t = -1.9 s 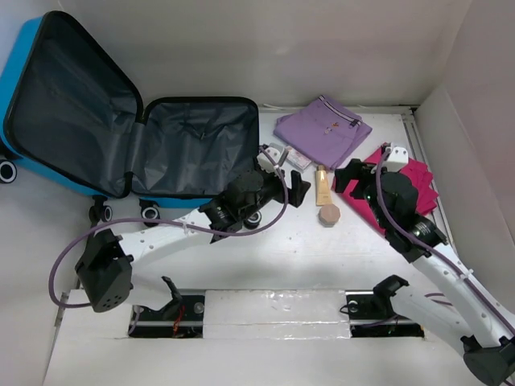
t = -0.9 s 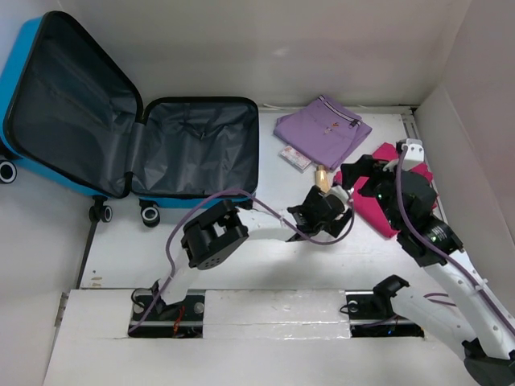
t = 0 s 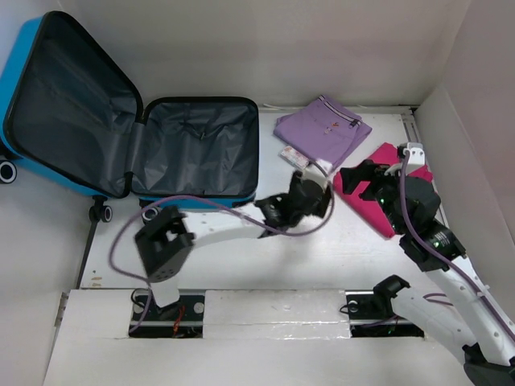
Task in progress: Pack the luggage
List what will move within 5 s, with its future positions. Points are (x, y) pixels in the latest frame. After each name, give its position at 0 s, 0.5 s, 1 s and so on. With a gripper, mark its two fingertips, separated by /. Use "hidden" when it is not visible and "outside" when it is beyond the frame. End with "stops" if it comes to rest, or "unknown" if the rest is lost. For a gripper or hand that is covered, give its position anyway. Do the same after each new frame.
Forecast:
beige cosmetic tube with gold cap: hidden (323, 186) (323, 186) (323, 186) (319, 187) (312, 192) (227, 152) (216, 169) (210, 185) stops
robot's left gripper: (306, 191)/(324, 199) (210, 143)/(226, 136) (191, 168)/(213, 154) (192, 161)/(214, 146) (209, 165)/(232, 158) (220, 163)/(242, 164) (215, 158)/(234, 162) (250, 175)/(273, 178) (247, 172)/(272, 176) stops
robot's right gripper: (343, 167)/(370, 169) (322, 189)/(344, 190) (314, 184)/(332, 187) (316, 172)/(330, 174) (307, 174)/(321, 177) (302, 177)/(308, 178) (218, 128)/(234, 127) (301, 145)/(301, 145) (300, 154)/(302, 154) (292, 158)/(308, 160) (281, 170)/(301, 169)

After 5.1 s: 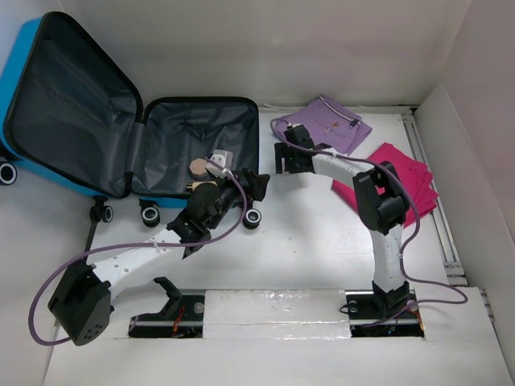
small clear pink box: (288, 162) (288, 162) (287, 162) (286, 160) hidden hidden hidden hidden hidden (237, 169) hidden
robot's left gripper: (243, 171)/(268, 175) (230, 170)/(255, 171) (229, 170)/(254, 171) (229, 170)/(254, 171) (227, 169)/(252, 170) (227, 169)/(252, 169) (227, 169)/(252, 170) (198, 175)/(221, 170) (204, 179)/(227, 172) (216, 174)/(231, 171) (272, 169)/(273, 170)
robot's right gripper: (281, 170)/(300, 168) (282, 169)/(302, 169) (281, 168)/(300, 168) (277, 164)/(297, 165) (280, 166)/(296, 167) (286, 173)/(302, 174) (291, 173)/(309, 174) (237, 145)/(254, 142) (241, 147)/(258, 146) (253, 137)/(267, 136) (325, 155)/(325, 155)

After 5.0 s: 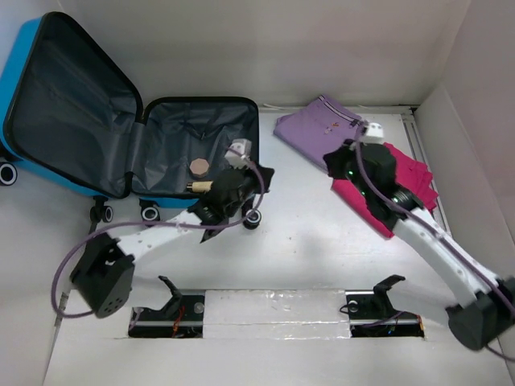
folded purple shirt: (323, 132) (323, 132) (323, 132) (325, 131) (326, 131) (298, 132) (227, 121) (217, 133) (208, 146) stops
robot's left gripper: (272, 169)/(273, 169) (308, 152)/(330, 145) (301, 166)/(316, 155) (304, 154)/(312, 145) (304, 148)/(305, 147) (286, 106)/(287, 106) (194, 110)/(195, 109) (178, 138)/(179, 137) (158, 129)/(176, 119) (310, 161)/(330, 161) (331, 196)/(349, 196)
robot's right gripper: (326, 155)/(326, 155) (346, 165)/(358, 166) (344, 173)/(356, 173) (343, 177)/(355, 176) (344, 176)/(356, 175) (326, 175)/(336, 174) (319, 183)/(329, 183) (319, 182)/(330, 181) (322, 180)/(335, 181) (398, 152)/(399, 152) (366, 169)/(378, 170)

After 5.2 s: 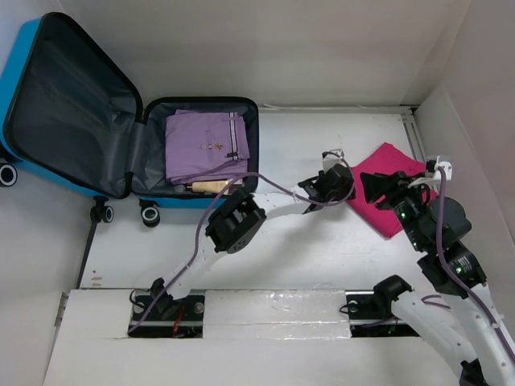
folded magenta garment: (386, 189) (363, 185) (340, 181) (340, 181) (337, 172) (302, 151) (251, 140) (249, 140) (249, 140) (248, 138) (240, 135)
robot's left gripper: (340, 192)/(353, 191) (317, 183)/(319, 183) (286, 179)/(302, 176) (308, 198)/(321, 194) (312, 185)/(314, 184) (265, 123)/(267, 123) (152, 126)/(153, 125) (200, 135)/(214, 131) (215, 147)/(223, 144) (219, 145)/(221, 145) (202, 123)/(203, 123)
robot's right gripper: (362, 171)/(374, 172) (350, 177)/(362, 177) (338, 178)/(350, 178) (338, 177)/(349, 177) (341, 177)/(352, 176) (332, 173)/(343, 173) (328, 179)/(339, 179) (324, 179)/(335, 180) stops

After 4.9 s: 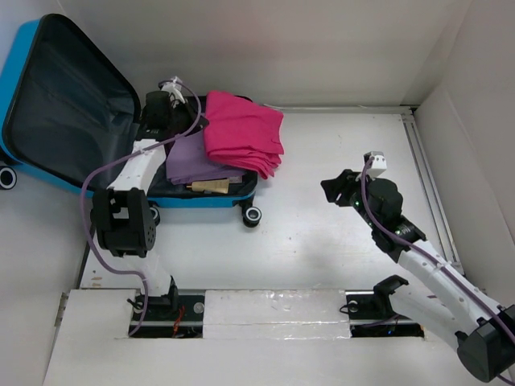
blue suitcase with fish print: (129, 127) (129, 127) (129, 127) (129, 127) (132, 126) (139, 124) (177, 133) (190, 149) (191, 151) (192, 151) (195, 150)
folded magenta garment: (243, 133) (214, 145) (189, 154) (189, 154) (189, 154) (189, 154) (191, 154) hidden hidden hidden hidden
robot's left gripper: (205, 122)/(207, 122) (156, 135)/(157, 134) (138, 146)/(156, 134) (59, 164)/(74, 141) (48, 189)/(59, 172) (70, 163)/(71, 161) (180, 169)/(205, 166) (259, 207)/(269, 221) (249, 85)/(250, 85) (109, 102)/(110, 101) (130, 143)/(130, 143)
robot's right gripper: (322, 181)/(333, 181) (323, 180)/(333, 180) (322, 182)/(328, 182) (314, 187)/(316, 187) (306, 192)/(313, 191) (305, 192)/(311, 190) (303, 194)/(309, 193) (304, 192)/(311, 191) (312, 186)/(312, 186) (306, 190)/(306, 190) (301, 187)/(303, 187)

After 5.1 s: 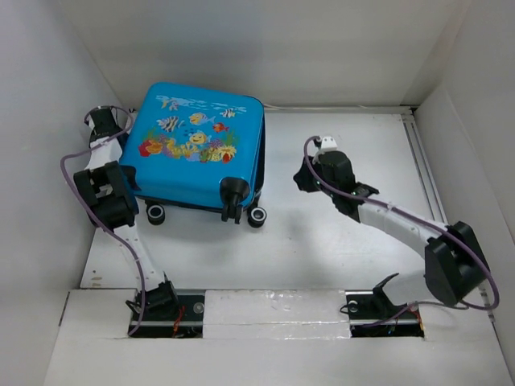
blue suitcase with fish print: (196, 150) (239, 159) (254, 169) (262, 169) (262, 170) (256, 168) (249, 167) (269, 163) (277, 167) stops
robot's left gripper: (135, 148)/(136, 147) (177, 159)/(177, 158) (190, 190)/(191, 188) (192, 205)/(202, 195) (174, 141)/(183, 129) (159, 119)/(167, 106) (173, 173)/(179, 161) (210, 216)/(218, 208) (181, 174)/(194, 159) (187, 110)/(203, 93) (180, 167)/(192, 151)
robot's right gripper: (295, 176)/(301, 176) (299, 156)/(306, 156) (309, 148)/(313, 148) (311, 98)/(330, 99) (341, 168)/(341, 168) (327, 195)/(327, 195) (318, 160)/(318, 160) (308, 100)/(321, 99) (342, 134)/(342, 134) (353, 190)/(353, 190) (334, 160)/(334, 160)

